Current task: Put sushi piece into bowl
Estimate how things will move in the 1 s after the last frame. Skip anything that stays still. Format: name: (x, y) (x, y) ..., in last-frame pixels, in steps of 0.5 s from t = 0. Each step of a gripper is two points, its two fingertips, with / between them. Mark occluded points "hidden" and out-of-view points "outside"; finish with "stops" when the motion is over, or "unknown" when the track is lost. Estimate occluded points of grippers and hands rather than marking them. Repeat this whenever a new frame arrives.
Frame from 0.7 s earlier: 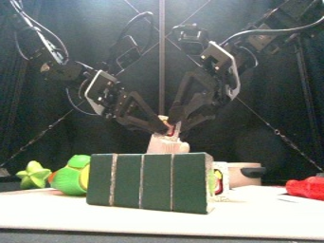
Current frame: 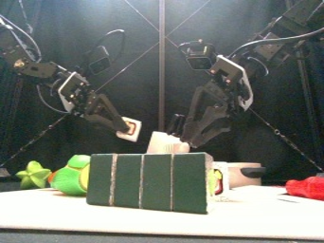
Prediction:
square sushi piece: (129, 129) (111, 139) (108, 158)
left gripper: (127, 130)/(129, 128) (109, 140)/(112, 137) (105, 157)/(110, 156)

